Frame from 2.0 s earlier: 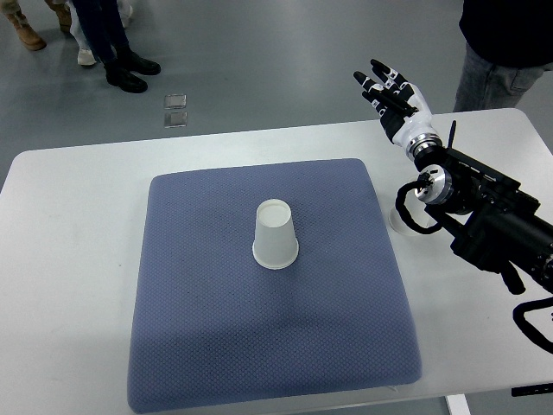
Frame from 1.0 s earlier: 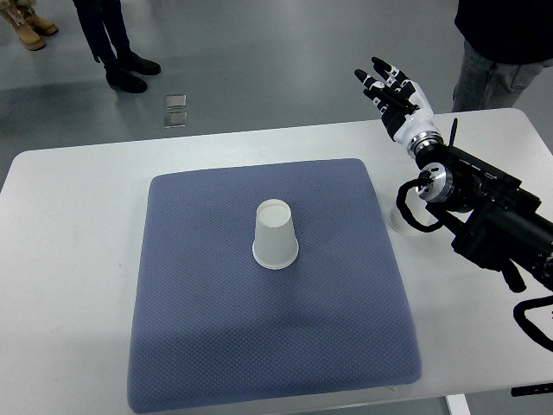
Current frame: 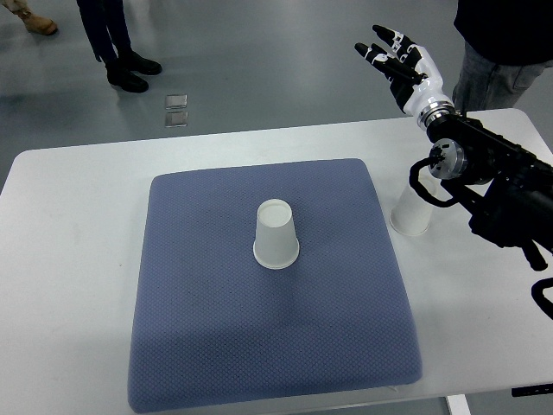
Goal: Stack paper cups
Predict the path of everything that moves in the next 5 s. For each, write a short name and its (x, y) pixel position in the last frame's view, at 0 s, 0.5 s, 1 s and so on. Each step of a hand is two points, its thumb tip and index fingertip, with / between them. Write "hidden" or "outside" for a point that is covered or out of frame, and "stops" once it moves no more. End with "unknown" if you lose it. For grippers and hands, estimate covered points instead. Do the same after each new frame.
white paper cup: (414, 206) (414, 206) (414, 206) (414, 206) (414, 206) (415, 206) (417, 207) (419, 207) (421, 210) (423, 204) (414, 177)
five-fingered robot hand: (356, 46)/(374, 28) (388, 46)/(398, 11) (427, 93)/(410, 54) (441, 162)/(410, 136) (435, 195)/(403, 176) (424, 213)/(393, 196) (426, 216)/(398, 201) (429, 219)/(403, 205) (422, 219)/(402, 209) (417, 210)/(403, 203) (408, 183)/(393, 176)

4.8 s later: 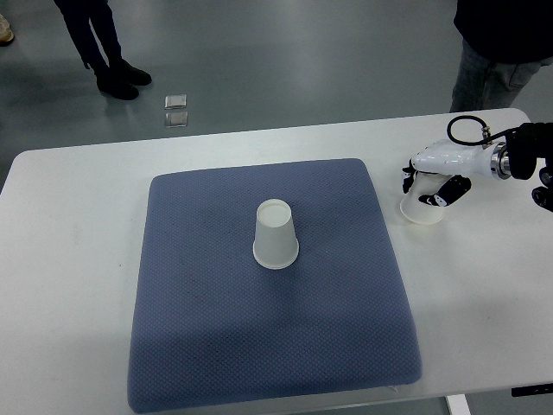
white paper cup: (426, 193) (396, 153) (329, 156) (294, 178) (288, 188) (286, 196) (281, 201) (280, 204) (285, 209) (285, 215) (277, 224)
five-fingered robot hand: (420, 199)/(405, 192) (391, 159)/(374, 152) (325, 159)/(305, 154) (291, 180)/(270, 176) (285, 191)/(265, 187) (283, 200)/(263, 195) (286, 208)/(258, 200) (287, 214)/(253, 204) (278, 214)/(247, 213) (266, 223)/(238, 228) (260, 229)/(228, 228)

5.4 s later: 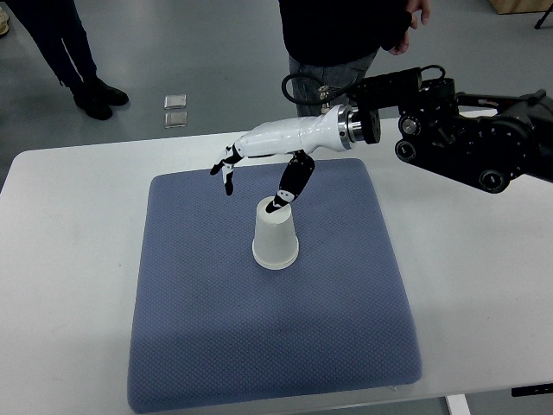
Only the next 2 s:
five-fingered robot hand: (267, 209)/(229, 194) (281, 109)/(263, 77) (322, 33)/(335, 3) (338, 52)/(353, 38) (345, 62)/(361, 49)

